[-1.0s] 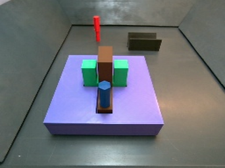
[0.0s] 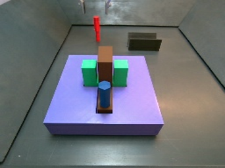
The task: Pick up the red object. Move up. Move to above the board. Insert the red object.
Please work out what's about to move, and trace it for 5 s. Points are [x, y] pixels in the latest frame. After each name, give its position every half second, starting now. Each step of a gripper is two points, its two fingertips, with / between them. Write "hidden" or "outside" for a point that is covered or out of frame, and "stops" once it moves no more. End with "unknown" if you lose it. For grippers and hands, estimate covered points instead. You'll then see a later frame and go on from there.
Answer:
red peg: [97, 28] [97, 28] [96, 28] [96, 28] [96, 29] [95, 25] [94, 9] hidden hidden hidden hidden
gripper: [106, 14]/[85, 13] [106, 21]/[86, 21] [100, 25]/[91, 24] [100, 25]/[91, 24] [100, 25]/[91, 25] [100, 25]/[90, 25] [100, 9]/[90, 9] outside outside outside outside

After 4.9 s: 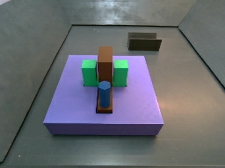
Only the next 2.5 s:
red peg: hidden hidden [106, 10] [111, 32] [107, 43] [105, 48]
gripper: outside outside [116, 1]/outside [119, 29]/[105, 28] [114, 38]/[99, 37] [113, 47]/[100, 45]

